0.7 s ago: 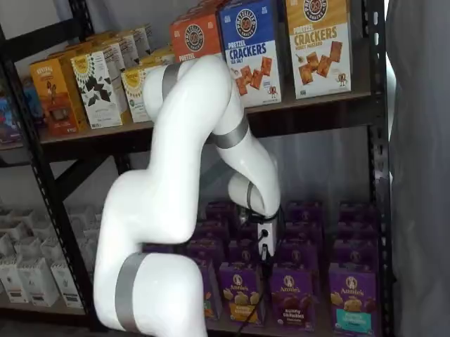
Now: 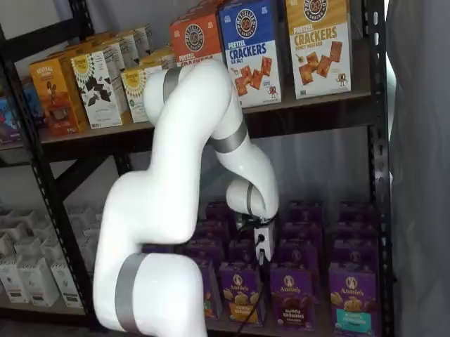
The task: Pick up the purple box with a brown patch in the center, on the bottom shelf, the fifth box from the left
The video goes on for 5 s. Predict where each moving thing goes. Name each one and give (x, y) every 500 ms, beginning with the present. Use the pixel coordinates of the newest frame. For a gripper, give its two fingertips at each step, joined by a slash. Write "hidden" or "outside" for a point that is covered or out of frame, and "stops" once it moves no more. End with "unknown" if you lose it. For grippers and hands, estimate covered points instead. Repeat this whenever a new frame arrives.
purple Annie's chocolate Bunny Grahams box: (292, 298) (292, 298) (292, 298) (292, 298) (292, 298) (292, 298) (292, 298) (292, 298) (292, 298) (289, 302) (284, 310)
gripper: (266, 278)/(270, 255) (273, 275)/(277, 252) (278, 281)/(282, 259) (280, 288)/(283, 266) (280, 290)/(283, 268) (281, 288)/(283, 272) (281, 288)/(283, 272) (280, 287)/(282, 276) (280, 286)/(281, 278) (278, 288)/(279, 280) (272, 293)/(273, 285)

